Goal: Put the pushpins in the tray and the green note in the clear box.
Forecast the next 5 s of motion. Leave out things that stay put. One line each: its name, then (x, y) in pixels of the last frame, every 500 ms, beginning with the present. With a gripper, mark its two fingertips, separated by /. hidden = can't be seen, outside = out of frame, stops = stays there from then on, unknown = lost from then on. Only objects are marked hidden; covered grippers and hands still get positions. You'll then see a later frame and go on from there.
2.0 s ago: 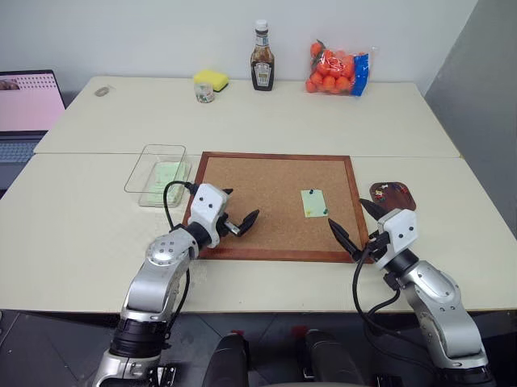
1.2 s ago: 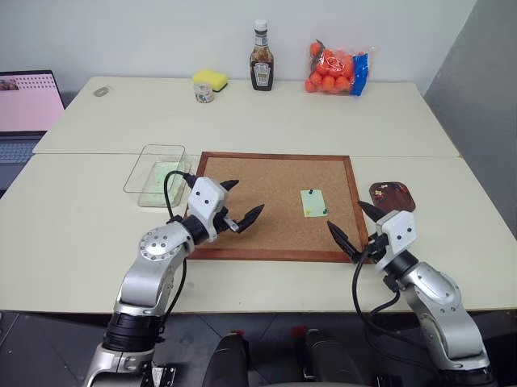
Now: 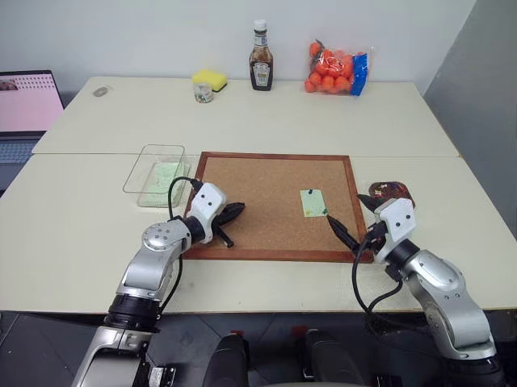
blue pushpin: (311, 191) (311, 191) (311, 191) (311, 191) (311, 189) (322, 184) (371, 191) (393, 196) hidden hidden (396, 198)
left gripper: (244, 203)/(245, 206) (245, 205)/(246, 208) (246, 208)/(247, 210) (247, 209)/(247, 212) (248, 211)/(248, 213) (249, 212)/(249, 214) (249, 213)/(249, 215) stops
right gripper: (326, 214)/(356, 194) (318, 207)/(343, 191) (310, 199)/(330, 187) (307, 194)/(319, 187) (310, 191)/(313, 188) (320, 185)/(323, 182) (369, 192)/(373, 189) (388, 199)/(397, 192) (382, 203)/(402, 189) (345, 198)/(368, 188) (318, 214)/(339, 204)

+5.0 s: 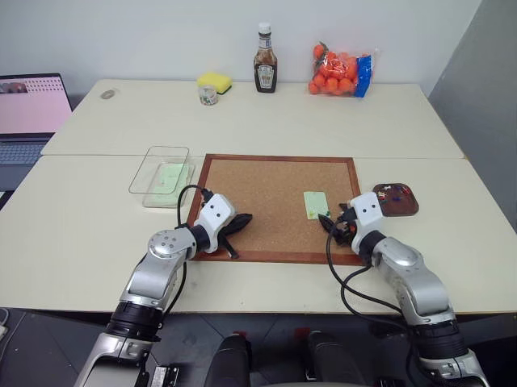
green pushpin: (328, 213) (328, 213) (326, 210) (361, 203) (396, 196) hidden hidden hidden (386, 200) stops
right gripper: (318, 214)/(339, 204) (322, 212)/(330, 208) (324, 210)/(327, 207) (359, 203)/(362, 200) (393, 196)/(397, 193) (390, 197)/(401, 190) (385, 201)/(406, 189) (331, 205)/(357, 193) (305, 214)/(327, 201) (305, 212)/(313, 207) (306, 207)/(309, 204)

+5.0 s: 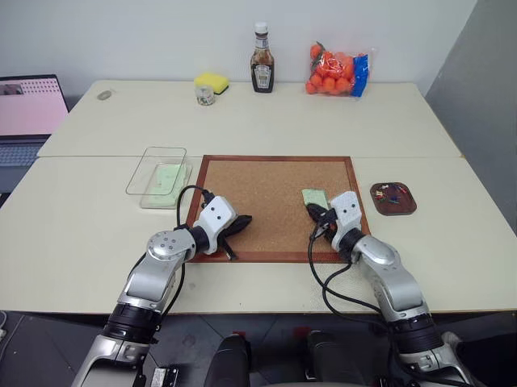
yellow pushpin: (309, 207) (326, 181) (309, 192) (298, 188) (292, 185) (289, 183) (295, 174) (321, 167) (390, 184) (391, 195) (393, 198)
green paper note: (315, 201) (332, 180) (313, 189) (302, 187) (296, 184) (292, 183) (294, 187) (295, 189) (291, 190) (293, 187) (284, 179)
left gripper: (252, 215)/(252, 218) (253, 216)/(253, 219) (266, 193)/(268, 198) (279, 183)/(281, 196) (289, 175)/(289, 194) (297, 178)/(295, 191) (294, 185)/(296, 190) (294, 188)/(295, 192) (289, 189)/(291, 193) (289, 187)/(291, 191) (280, 180)/(283, 183)
right gripper: (306, 207)/(309, 204) (324, 181)/(327, 178) (307, 193)/(309, 189) (296, 189)/(298, 186) (290, 186)/(292, 183) (288, 184)/(290, 181) (293, 174)/(296, 171) (319, 167)/(322, 163) (387, 184)/(390, 181) (387, 196)/(392, 191) (373, 198)/(387, 187)

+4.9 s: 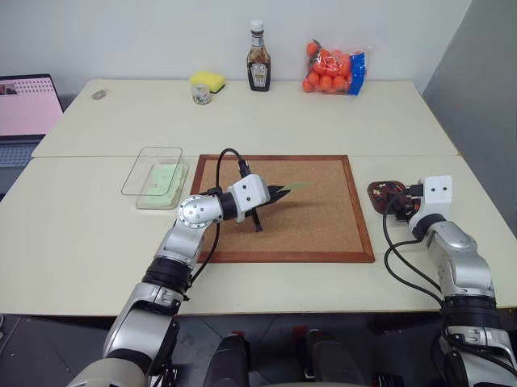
green paper note: (292, 186) (252, 148) (204, 131) (171, 136) (137, 141) (126, 147) (133, 153) (137, 156) (149, 166) (159, 174) (164, 174)
left gripper: (288, 186)/(291, 190) (249, 153)/(251, 156) (203, 139)/(205, 141) (169, 144)/(172, 146) (135, 149)/(139, 151) (124, 154)/(127, 156) (131, 159)/(135, 161) (135, 162)/(141, 164) (132, 160)/(158, 166) (136, 161)/(175, 174) (175, 136)/(210, 151)
right gripper: (385, 198)/(397, 189) (329, 194)/(347, 175) (274, 199)/(292, 169) (254, 195)/(271, 164) (234, 192)/(249, 160) (226, 190)/(240, 158) (225, 189)/(240, 156) (224, 187)/(240, 155) (223, 187)/(240, 155) (221, 185)/(239, 153) (254, 175)/(275, 144)

